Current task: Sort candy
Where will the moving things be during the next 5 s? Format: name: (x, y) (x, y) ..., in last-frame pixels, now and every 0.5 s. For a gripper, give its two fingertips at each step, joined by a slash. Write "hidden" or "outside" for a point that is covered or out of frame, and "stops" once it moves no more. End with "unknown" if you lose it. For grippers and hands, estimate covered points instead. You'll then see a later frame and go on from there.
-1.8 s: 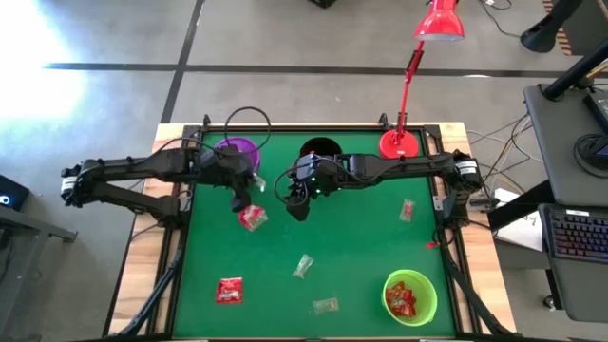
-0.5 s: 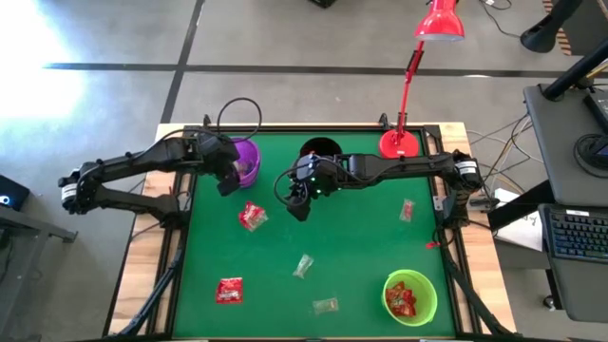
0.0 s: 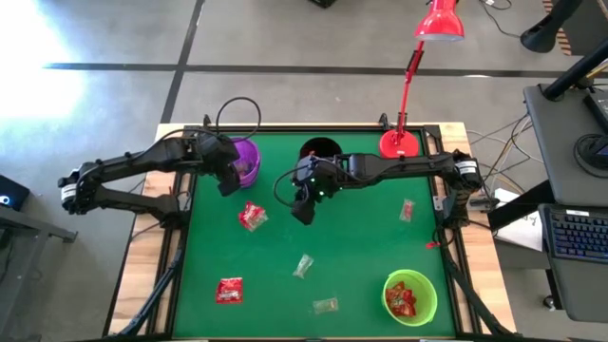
robot's left gripper: (231, 161)/(234, 168) (238, 164)/(241, 170) (236, 165)/(239, 170) (240, 188)/(241, 193) (243, 207)/(245, 213) (250, 215)/(252, 220) (253, 222)/(255, 228) (252, 218)/(254, 224) (252, 221)/(254, 224) (253, 226)/(253, 226) (262, 214)/(262, 214)
robot's right gripper: (290, 204)/(293, 196) (286, 222)/(287, 213) (269, 218)/(268, 209) (266, 207)/(267, 198) (280, 205)/(281, 196) (300, 193)/(301, 183) (302, 194)/(303, 184) (303, 194)/(305, 185) (303, 195)/(305, 186) (303, 195)/(305, 185) (297, 192)/(299, 183)

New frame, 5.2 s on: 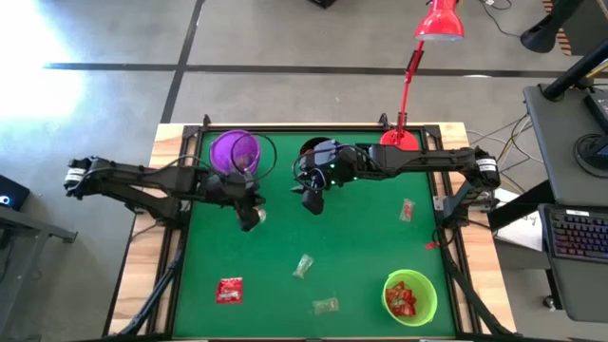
red candy packet: (251, 216) (251, 216) (251, 216) (251, 216) (251, 216) (251, 216) (251, 216) hidden (250, 212) (257, 201) (266, 194)
clear-wrapped pale candy: (258, 215) (263, 201) stops
robot's left gripper: (266, 202)/(266, 202) (256, 212)/(256, 212) (256, 219)/(258, 225) (242, 218)/(245, 224) (239, 213)/(244, 217) (242, 213)/(247, 217) (244, 218)/(249, 222) (245, 221)/(246, 221) (246, 222)/(246, 222) (254, 206)/(254, 206) (265, 198)/(265, 198)
robot's right gripper: (292, 189)/(294, 180) (291, 189)/(294, 180) (292, 189)/(294, 180) (294, 191)/(297, 183) (294, 194)/(297, 185) (294, 202)/(296, 192) (295, 208)/(296, 199) (295, 210)/(296, 200) (298, 210)/(300, 201) (289, 209)/(292, 200) (274, 194)/(278, 188)

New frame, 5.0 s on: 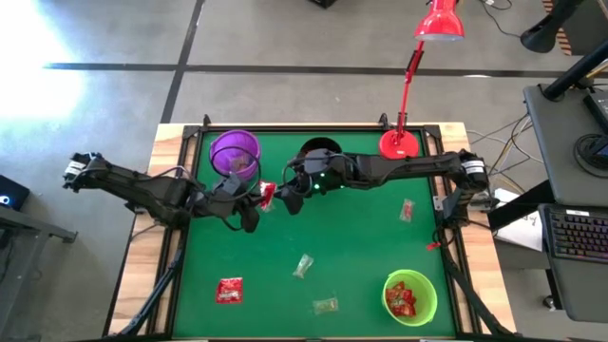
red candy packet: (266, 194) (265, 191) (264, 190) (265, 191) (272, 193) (309, 211) (360, 234) (398, 270) (407, 287) (408, 294) (407, 294)
robot's left gripper: (265, 198)/(265, 198) (264, 194)/(264, 194) (264, 194)/(264, 194) (264, 194)/(264, 194) (255, 185)/(258, 191) (254, 180)/(258, 187) (252, 176)/(257, 183) (254, 175)/(258, 182) (254, 176)/(258, 182) (255, 180)/(260, 187) (256, 180)/(260, 187)
robot's right gripper: (274, 194)/(278, 188) (265, 193)/(270, 189) (261, 188)/(265, 185) (262, 187)/(263, 186) (272, 189)/(272, 189) (308, 213)/(308, 213) (362, 238)/(362, 238) (401, 272)/(401, 271) (413, 299)/(413, 299) (417, 302)/(417, 301) (407, 292)/(407, 292)

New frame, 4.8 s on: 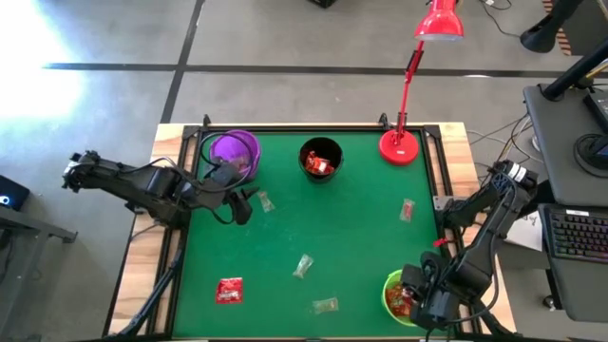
clear-wrapped pink candy: (407, 210) (407, 210) (407, 210) (407, 210) hidden hidden (407, 210) hidden hidden hidden (347, 178)
robot's left gripper: (255, 180)/(260, 187) (256, 180)/(260, 187) (256, 180)/(260, 187) (254, 180)/(258, 188) (248, 181)/(252, 189) (244, 176)/(247, 184) (238, 165)/(243, 173) (239, 167)/(243, 175) (239, 167)/(243, 176) (237, 165)/(242, 173) (245, 173)/(250, 180)
robot's right gripper: (414, 297)/(414, 297) (406, 301)/(407, 296) (396, 284)/(399, 275) (397, 225)/(404, 221) (401, 206)/(409, 206) (402, 208)/(410, 209) (401, 207)/(408, 209) (400, 211)/(407, 214) (403, 212)/(403, 212) (380, 200)/(380, 200) (345, 174)/(345, 174)

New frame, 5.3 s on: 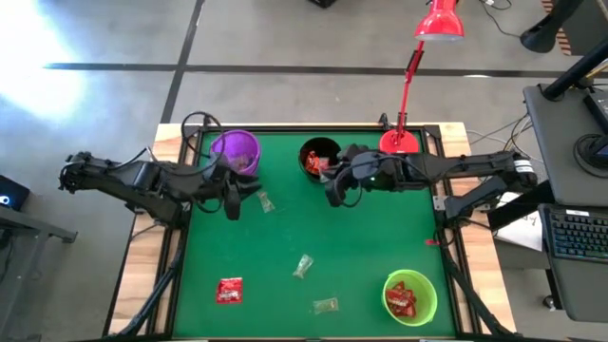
clear-wrapped pink candy: (325, 175) (295, 180) (282, 182) (282, 184) (282, 185) (282, 185) (254, 172) (231, 161) hidden hidden hidden
robot's left gripper: (259, 179)/(262, 185) (270, 175)/(272, 180) (276, 177)/(279, 182) (277, 172)/(280, 177) (279, 176)/(280, 177) (281, 178)/(281, 178) (254, 163)/(254, 163) (228, 156)/(228, 156) (225, 145)/(225, 145) (230, 146)/(234, 149) (233, 147)/(239, 151)
robot's right gripper: (323, 171)/(324, 171) (297, 180)/(297, 179) (284, 184)/(284, 184) (283, 186)/(283, 185) (281, 186)/(281, 185) (281, 190)/(283, 182) (303, 194)/(306, 185) stops

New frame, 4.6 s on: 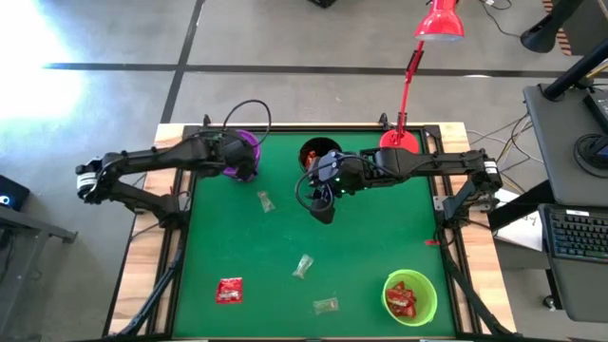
robot's left gripper: (230, 146)/(235, 150) (238, 154)/(244, 159) (244, 204)/(246, 211) (233, 240)/(235, 250) (231, 253)/(230, 266) (235, 267)/(234, 279) (238, 269)/(237, 282) (242, 279)/(242, 291) (228, 284)/(229, 297) (227, 288)/(227, 298) (227, 291)/(227, 292)
robot's right gripper: (306, 196)/(309, 187) (306, 195)/(308, 187) (305, 195)/(307, 187) (304, 195)/(308, 186) (305, 196)/(309, 187) (306, 196)/(309, 187) (305, 196)/(309, 187) (321, 203)/(325, 194) (325, 208)/(329, 198) stops

